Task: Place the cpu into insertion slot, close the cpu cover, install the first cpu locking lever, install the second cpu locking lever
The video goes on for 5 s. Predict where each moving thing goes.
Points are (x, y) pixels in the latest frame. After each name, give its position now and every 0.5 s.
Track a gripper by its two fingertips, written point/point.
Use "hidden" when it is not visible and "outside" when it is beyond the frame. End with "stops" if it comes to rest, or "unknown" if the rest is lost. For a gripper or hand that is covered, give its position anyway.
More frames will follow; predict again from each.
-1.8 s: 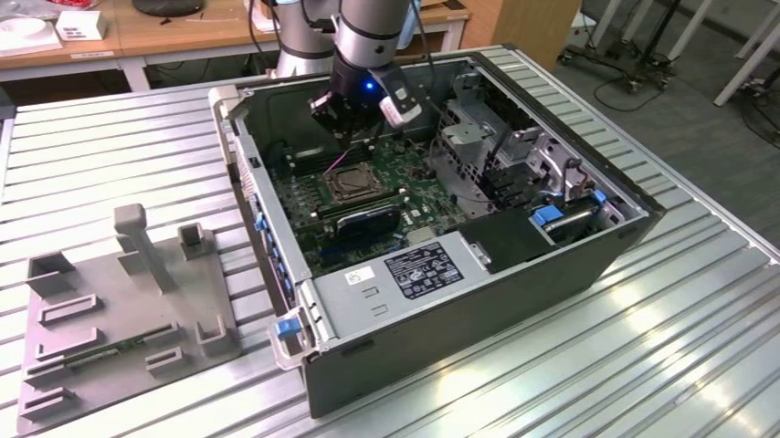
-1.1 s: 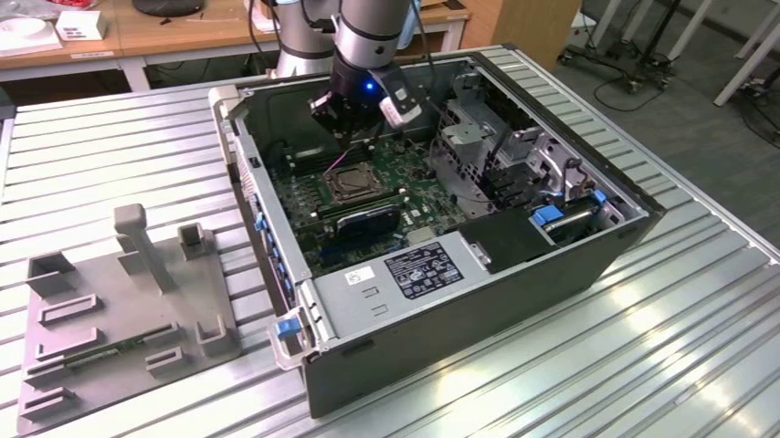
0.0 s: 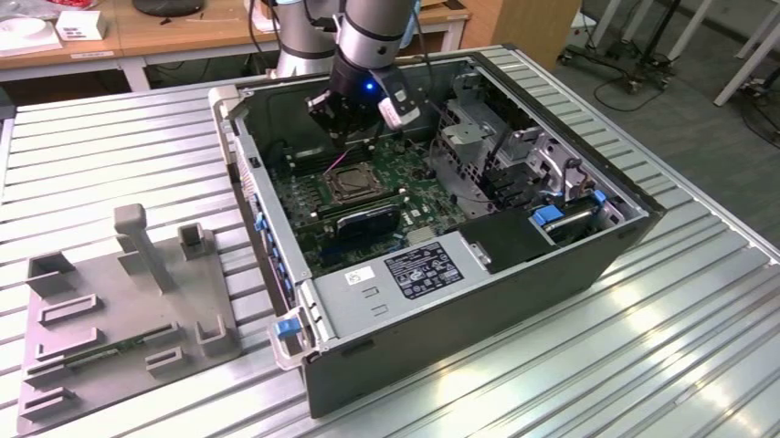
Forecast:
gripper: (340, 147)/(339, 147) (341, 146)/(341, 146) (341, 146)/(341, 146) (342, 148)/(341, 148) (343, 150)/(342, 150) (344, 151)/(344, 151) (345, 153)/(345, 153) (346, 155)/(346, 155) stops

